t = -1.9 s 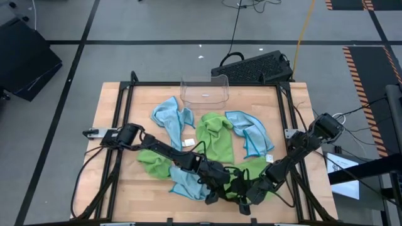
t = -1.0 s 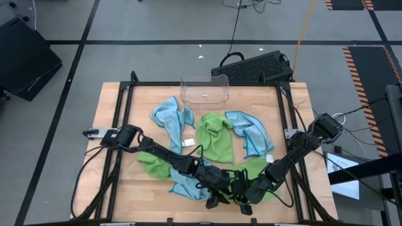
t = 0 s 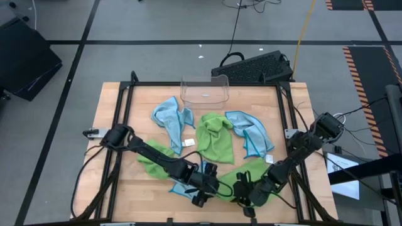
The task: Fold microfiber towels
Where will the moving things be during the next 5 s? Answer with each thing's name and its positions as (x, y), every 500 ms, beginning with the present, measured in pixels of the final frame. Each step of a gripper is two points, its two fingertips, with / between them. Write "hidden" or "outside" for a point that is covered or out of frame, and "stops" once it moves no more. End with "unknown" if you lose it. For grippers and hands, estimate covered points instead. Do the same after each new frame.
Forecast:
green microfiber towel: (246, 181) (247, 181) (248, 181) (248, 180) (242, 172) (235, 159) (232, 163) (235, 184) (237, 187) stops
robot's left gripper: (218, 183)/(213, 197) (218, 182)/(214, 195) (218, 176)/(218, 186) (217, 184)/(217, 184) (218, 170)/(218, 171) (219, 141)/(219, 141) (220, 183)/(220, 183) (222, 211)/(222, 211) (224, 208)/(224, 208) (225, 191)/(225, 191) (223, 187)/(223, 188)
robot's right gripper: (229, 201)/(229, 201) (231, 199)/(231, 199) (235, 192)/(235, 192) (237, 189)/(237, 189) (242, 168)/(242, 168) (245, 139)/(245, 139) (250, 175)/(250, 175) (256, 205)/(256, 205) (257, 206)/(257, 206) (253, 191)/(253, 191) (250, 184)/(250, 184)

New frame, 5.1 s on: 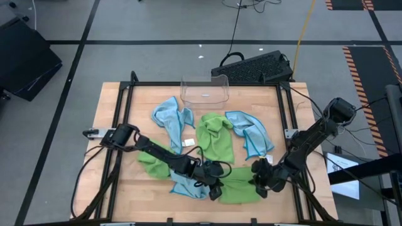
robot's left gripper: (222, 186)/(222, 186) (222, 181)/(222, 181) (222, 175)/(222, 176) (220, 172)/(222, 176) (219, 167)/(224, 174) (226, 181)/(227, 182) (219, 182)/(220, 183) (226, 178)/(227, 179) (222, 173)/(223, 174) (229, 168)/(230, 169) (233, 168)/(234, 169)
robot's right gripper: (250, 183)/(250, 182) (250, 179)/(251, 175) (256, 170)/(259, 164) (255, 170)/(257, 165) (250, 176)/(252, 171) (250, 176)/(250, 175) (253, 175)/(254, 175) (248, 167)/(248, 167) (250, 170)/(250, 170) (266, 180)/(266, 180) (281, 184)/(281, 184)

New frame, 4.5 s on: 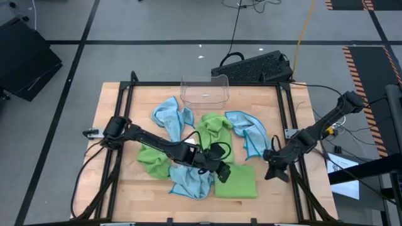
robot's left gripper: (229, 168)/(230, 169) (233, 168)/(234, 169) (228, 182)/(229, 183) (220, 188)/(221, 201) (217, 189)/(218, 201) (218, 193)/(218, 206) (227, 189)/(230, 200) (232, 183)/(234, 186) (227, 183)/(228, 184) (229, 177)/(229, 179) (237, 173)/(237, 175)
robot's right gripper: (266, 180)/(266, 180) (281, 184)/(281, 184) (277, 181)/(277, 181) (259, 174)/(259, 174) (252, 177)/(252, 177) (253, 188)/(253, 188) (255, 190)/(256, 190) (246, 176)/(246, 175) (252, 177)/(252, 177) (255, 196)/(255, 196) (256, 198)/(256, 198)

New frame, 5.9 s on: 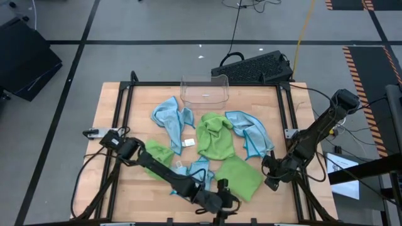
robot's left gripper: (239, 200)/(238, 213) (247, 189)/(245, 201) (244, 187)/(243, 196) (231, 177)/(234, 182) (230, 166)/(231, 168) (231, 171)/(231, 173) (229, 207)/(227, 215) (233, 196)/(230, 206) (238, 197)/(233, 205) (238, 197)/(234, 203) (236, 196)/(235, 197)
robot's right gripper: (266, 183)/(266, 183) (268, 185)/(268, 185) (260, 182)/(260, 182) (258, 178)/(258, 178) (253, 190)/(253, 190) (254, 185)/(254, 185) (258, 187)/(258, 187) (259, 187)/(259, 187) (260, 187)/(260, 187) (260, 185)/(260, 185) (256, 187)/(256, 186)

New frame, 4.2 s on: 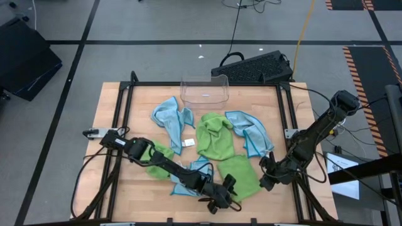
green microfiber towel: (239, 178) (238, 178) (238, 178) (237, 178) (240, 179) (243, 181) (243, 184) (243, 185) (243, 182) stops
robot's left gripper: (237, 196)/(232, 203) (237, 197)/(235, 200) (235, 199)/(235, 199) (232, 201)/(232, 202) (232, 199)/(232, 200) (237, 198)/(237, 199) (238, 200)/(238, 201) (232, 195)/(232, 195) (232, 179)/(232, 180) (231, 174)/(232, 175) (230, 171)/(233, 175)
robot's right gripper: (260, 187)/(260, 187) (259, 185)/(259, 185) (257, 190)/(256, 186) (257, 195)/(252, 185) (254, 192)/(251, 188) (257, 195)/(257, 195) (263, 200)/(263, 200) (258, 193)/(258, 192) (257, 184)/(257, 183) (257, 179)/(257, 178) (255, 177)/(258, 173)

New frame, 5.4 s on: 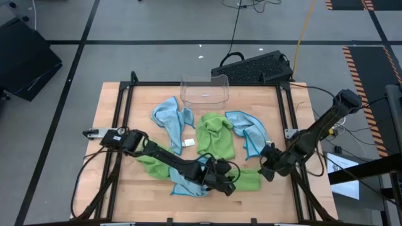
robot's left gripper: (230, 170)/(235, 177) (238, 174)/(240, 179) (234, 170)/(234, 171) (230, 170)/(230, 171) (230, 172)/(232, 173) (222, 176)/(232, 176) (224, 177)/(234, 176) (225, 176)/(235, 174) (224, 179)/(234, 177) (228, 178)/(238, 176) (239, 174)/(245, 172)
robot's right gripper: (258, 173)/(261, 168) (250, 180)/(250, 177) (248, 173)/(248, 173) (249, 174)/(249, 174) (259, 174)/(259, 174) (262, 177)/(262, 177) (260, 180)/(260, 180) (254, 176)/(254, 176) stops

